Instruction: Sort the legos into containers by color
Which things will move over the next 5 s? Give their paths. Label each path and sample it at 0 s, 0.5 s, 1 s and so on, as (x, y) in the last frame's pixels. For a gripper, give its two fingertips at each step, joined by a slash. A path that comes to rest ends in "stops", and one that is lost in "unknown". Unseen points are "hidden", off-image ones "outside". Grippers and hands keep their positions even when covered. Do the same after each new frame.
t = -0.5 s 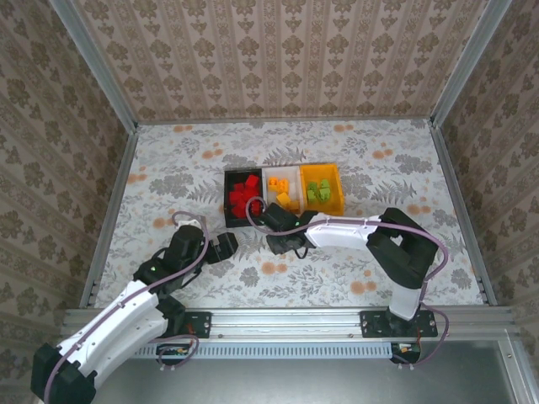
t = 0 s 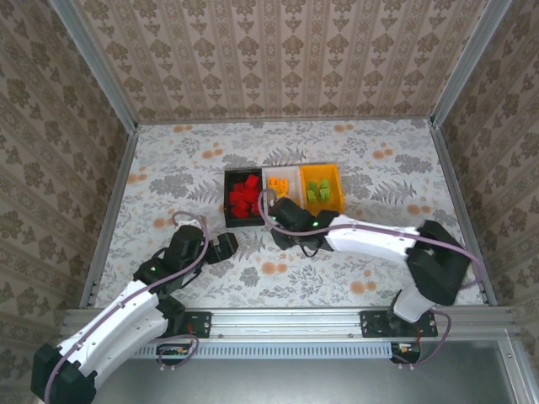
long green lego brick: hidden hidden (289, 236) (289, 236) hidden hidden hidden hidden hidden hidden (314, 199)
robot's right gripper: (278, 234)/(284, 231) (317, 179)/(324, 179) (312, 165)/(329, 167) (295, 214)/(315, 211) (276, 244)/(294, 237) (272, 243)/(288, 236) (272, 266)/(290, 256) (279, 269)/(296, 257) (280, 266)/(288, 260) (300, 216)/(308, 214) (310, 180)/(324, 180)

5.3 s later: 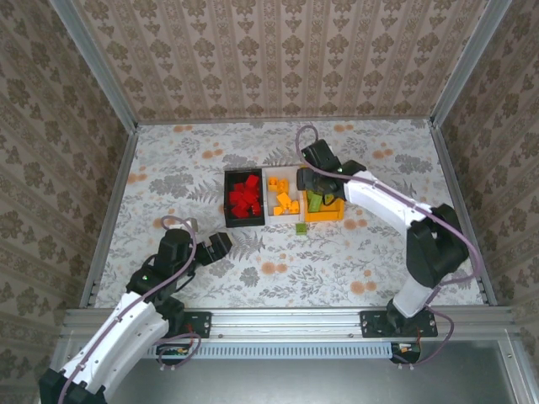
square green lego brick: (301, 228) hidden hidden hidden hidden hidden hidden (320, 178) stops
robot's left gripper: (205, 249)/(227, 239) (205, 249)/(228, 239) (205, 249)/(227, 239) (205, 250)/(228, 240) (207, 249)/(229, 238) (206, 248)/(228, 238) (193, 217)/(220, 207) (148, 190)/(178, 179) (151, 201)/(180, 196) (159, 194)/(188, 192) (157, 193)/(186, 190)
robot's right gripper: (304, 180)/(324, 179) (295, 232)/(315, 227) (292, 232)/(308, 228) (303, 239)/(312, 237) (320, 197)/(329, 197) (314, 169)/(333, 172) (312, 181)/(338, 185) (326, 194)/(356, 203) (334, 195)/(364, 205) (341, 196)/(371, 206) (355, 192)/(386, 200)

